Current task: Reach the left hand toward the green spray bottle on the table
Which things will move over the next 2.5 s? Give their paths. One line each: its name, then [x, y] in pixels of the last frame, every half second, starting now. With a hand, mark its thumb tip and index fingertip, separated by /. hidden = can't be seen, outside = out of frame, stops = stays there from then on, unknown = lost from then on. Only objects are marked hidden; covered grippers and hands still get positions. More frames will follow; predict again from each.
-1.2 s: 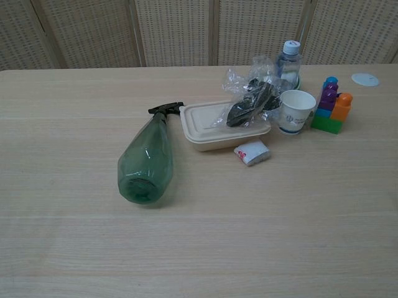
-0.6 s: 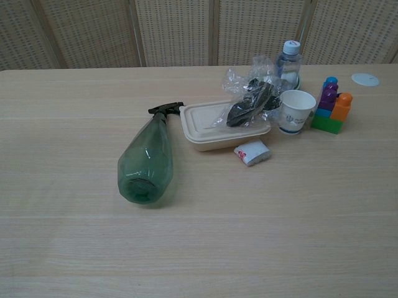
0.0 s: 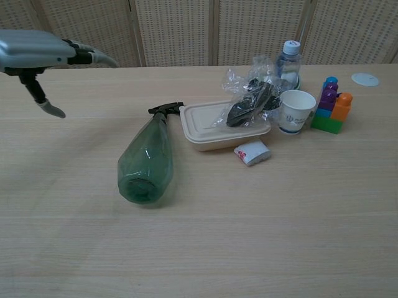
green spray bottle: [148, 158] [148, 158] [151, 158] [154, 159] [160, 156] [176, 137]
beige lidded food container: [225, 125] [225, 125] [229, 125] [234, 126] stops
five-fingered robot hand: [65, 116]/[118, 66] [109, 127]/[160, 87] [126, 138]/[177, 106] [136, 147]/[185, 120] [137, 144]/[170, 120] [139, 130]/[158, 108]

